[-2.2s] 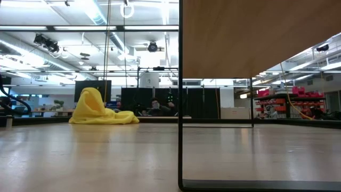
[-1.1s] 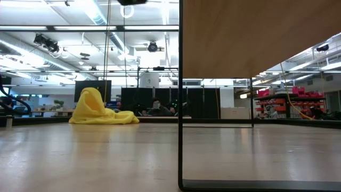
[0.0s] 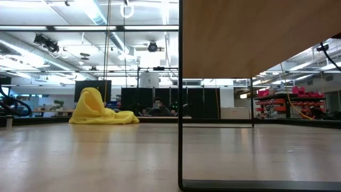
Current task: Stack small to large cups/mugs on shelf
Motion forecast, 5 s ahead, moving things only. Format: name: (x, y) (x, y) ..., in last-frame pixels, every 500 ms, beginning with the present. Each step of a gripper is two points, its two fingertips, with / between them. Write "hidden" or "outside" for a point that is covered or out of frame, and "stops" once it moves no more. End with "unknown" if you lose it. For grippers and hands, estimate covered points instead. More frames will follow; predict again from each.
robot's left gripper: outside outside outside outside outside outside outside outside (44, 18)/(33, 12) stops

